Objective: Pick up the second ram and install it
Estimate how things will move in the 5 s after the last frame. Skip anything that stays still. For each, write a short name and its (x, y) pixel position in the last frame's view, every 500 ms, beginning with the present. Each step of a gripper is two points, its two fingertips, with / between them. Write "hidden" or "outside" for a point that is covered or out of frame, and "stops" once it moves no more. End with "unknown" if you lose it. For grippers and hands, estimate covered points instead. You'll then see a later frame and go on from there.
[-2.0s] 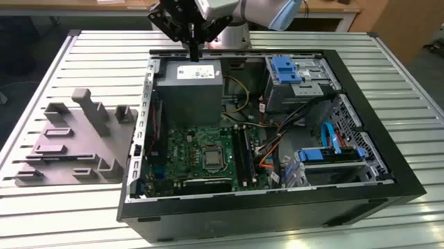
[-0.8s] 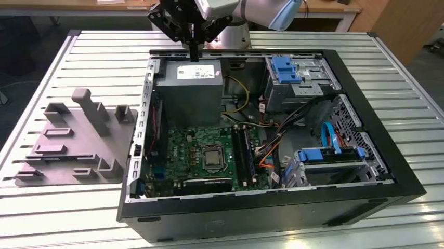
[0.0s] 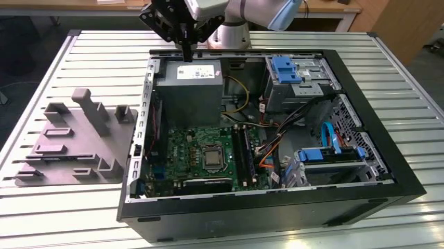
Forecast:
gripper: (189, 66)/(189, 66) (182, 67)/(182, 67) (174, 67)/(174, 67) (167, 68)/(167, 68) (159, 69)/(158, 69) (149, 70)/(149, 70) (140, 71)/(140, 71) (130, 72)/(130, 72) (120, 73)/(120, 73) (109, 75)/(109, 75) (100, 76)/(100, 76)

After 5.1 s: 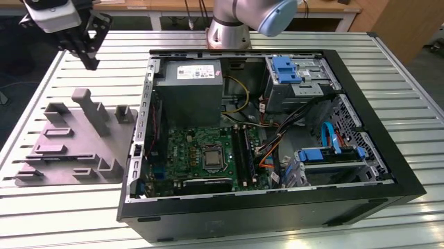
gripper: (98, 76)/(98, 76) (89, 77)/(89, 77) (80, 78)/(80, 78) (72, 80)/(72, 80) (65, 81)/(65, 81) (59, 83)/(59, 83) (55, 86)/(55, 86) (52, 90)/(52, 90) (51, 95)/(50, 95) (49, 101)/(49, 101) (48, 107)/(48, 107)

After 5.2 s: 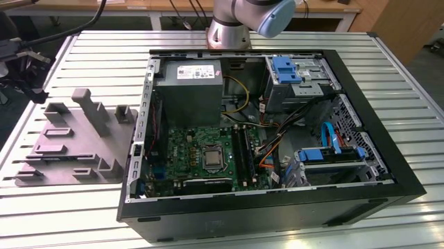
gripper: (48, 109)/(48, 109) (47, 115)/(47, 115) (46, 121)/(46, 121) (45, 127)/(45, 127) (43, 133)/(43, 133) (41, 139)/(41, 139) stops

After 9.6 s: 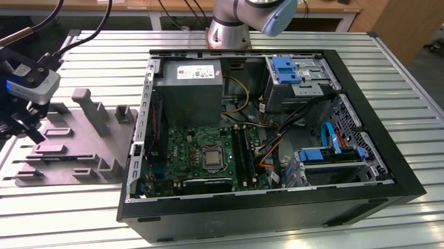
gripper: (45, 149)/(45, 149) (46, 149)/(46, 149) (47, 150)/(47, 150) (48, 150)/(48, 150) (50, 150)/(50, 150) (52, 150)/(52, 151) (53, 150)/(53, 150) (55, 148)/(55, 149) (57, 150)/(57, 150) (58, 152)/(58, 152) (59, 153)/(59, 153)

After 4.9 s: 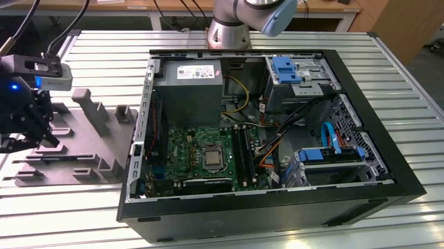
gripper: (59, 153)/(59, 153) (59, 154)/(59, 154) (60, 153)/(60, 153) (59, 154)/(59, 154) (58, 156)/(58, 156) (58, 157)/(58, 157) (60, 159)/(60, 159) (61, 159)/(61, 159) (61, 159)/(61, 160) (62, 158)/(61, 161) (63, 154)/(59, 165)

